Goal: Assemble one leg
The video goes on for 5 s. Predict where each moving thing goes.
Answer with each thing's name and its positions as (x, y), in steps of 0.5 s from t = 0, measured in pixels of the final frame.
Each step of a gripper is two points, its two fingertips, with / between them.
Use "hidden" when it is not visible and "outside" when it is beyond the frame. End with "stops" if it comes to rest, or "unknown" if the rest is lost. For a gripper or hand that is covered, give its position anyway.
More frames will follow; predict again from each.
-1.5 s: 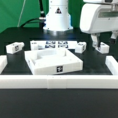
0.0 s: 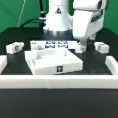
white square tabletop: (52, 61) (52, 61) (52, 61) (52, 61) (52, 61) (52, 61) (52, 61) (52, 62) (52, 62) (61, 64) (76, 66)
gripper: (85, 50)/(90, 45) (74, 52)/(73, 46) (71, 53)/(71, 47) (62, 52)/(58, 46) (53, 50)/(50, 44) (51, 56)/(47, 49) (50, 57)/(47, 50) (49, 54)/(48, 53) (49, 54)/(48, 53) (61, 55)/(61, 54) (76, 57)/(76, 56)

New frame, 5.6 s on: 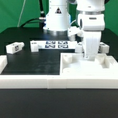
gripper: (86, 58)/(86, 57) (86, 60)/(85, 55) (87, 62)/(84, 54) (86, 56)/(85, 49) (91, 46)/(93, 41) (89, 46)/(95, 41) (91, 45)/(105, 42) (94, 44)/(109, 42) (95, 42)/(110, 40) (94, 44)/(107, 43) (94, 48)/(108, 47)

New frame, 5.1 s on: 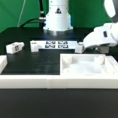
white table leg with tags: (102, 48) (102, 48) (102, 48) (102, 41) (104, 36) (107, 34) (109, 33) (107, 34) (107, 34) (108, 34) (110, 38)
gripper: (94, 48)/(108, 47) (98, 47)/(104, 47) (98, 47)/(104, 47) (99, 41)/(105, 40) (100, 35)/(106, 35) (103, 36)/(109, 35) (105, 34)/(111, 34) (103, 34)/(110, 33) (101, 34)/(108, 33) (104, 36)/(111, 35) (105, 39)/(113, 38)

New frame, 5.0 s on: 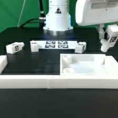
white table leg with tags: (110, 38) (111, 43) (112, 48) (111, 54) (111, 56) (111, 59) (112, 60) stops
gripper: (105, 39)/(113, 38) (104, 41)/(112, 40) (106, 49)/(114, 48) (106, 53)/(115, 52) (106, 55)/(114, 54) (106, 60)/(114, 59) (102, 61)/outside (101, 61)/outside (102, 51)/outside (105, 52)/outside (105, 54)/outside

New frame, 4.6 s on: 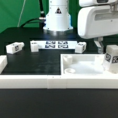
white table leg with tags: (112, 60) (112, 60) (113, 60) (112, 60) (111, 60) (109, 60) (109, 60) (110, 60) (112, 61) stops
gripper: (104, 52)/outside (105, 54)/outside (110, 54)/outside (111, 54)/outside (106, 55)/(117, 54) (104, 54)/(115, 54) (106, 53)/(113, 55) (112, 53)/(116, 55) (105, 52)/outside (100, 55)/outside (100, 58)/outside

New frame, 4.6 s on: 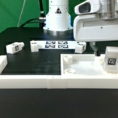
white table leg with tags: (112, 61) (112, 61) (112, 61) (111, 61) (109, 61) (109, 60) (110, 61) stops
gripper: (101, 55)/outside (100, 58)/outside (106, 57)/(117, 56) (106, 57)/(116, 57) (106, 56)/(115, 57) (109, 56)/(115, 58) (110, 55)/(115, 58) (103, 54)/outside (100, 55)/outside (98, 56)/outside (105, 56)/(116, 56)

